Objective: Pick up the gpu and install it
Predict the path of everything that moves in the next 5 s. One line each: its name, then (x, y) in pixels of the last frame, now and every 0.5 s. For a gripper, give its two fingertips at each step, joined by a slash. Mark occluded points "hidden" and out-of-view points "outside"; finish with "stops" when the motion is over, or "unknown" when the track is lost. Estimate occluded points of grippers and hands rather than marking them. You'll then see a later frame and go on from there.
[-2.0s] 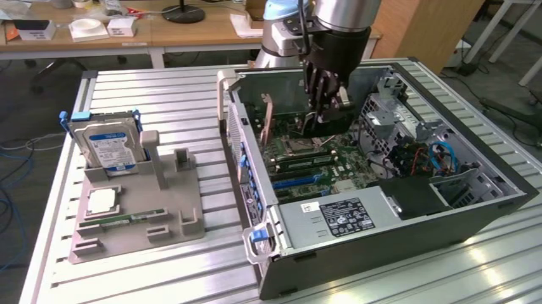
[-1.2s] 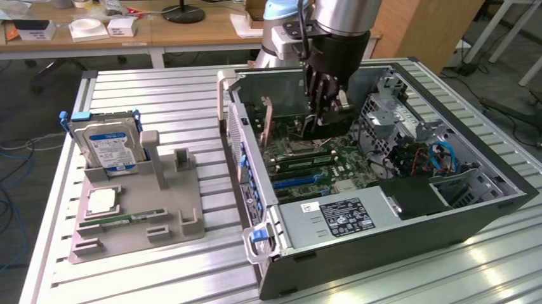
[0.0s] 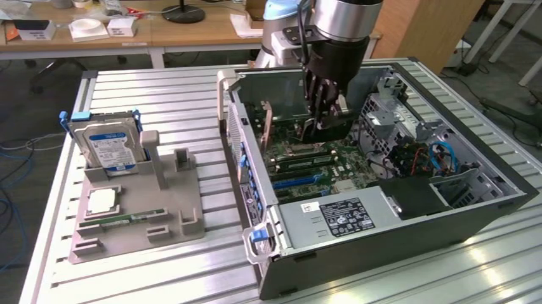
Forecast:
graphics card: (308, 129) (308, 131) (308, 132) (308, 133) (308, 134) (308, 135) (308, 136) (308, 137) stops
gripper: (312, 131)/(316, 137) (312, 132)/(316, 139) (312, 133)/(316, 140) (312, 135)/(316, 141) (312, 136)/(316, 143) (312, 137)/(316, 144) (311, 138)/(315, 145) (311, 139)/(315, 146) stops

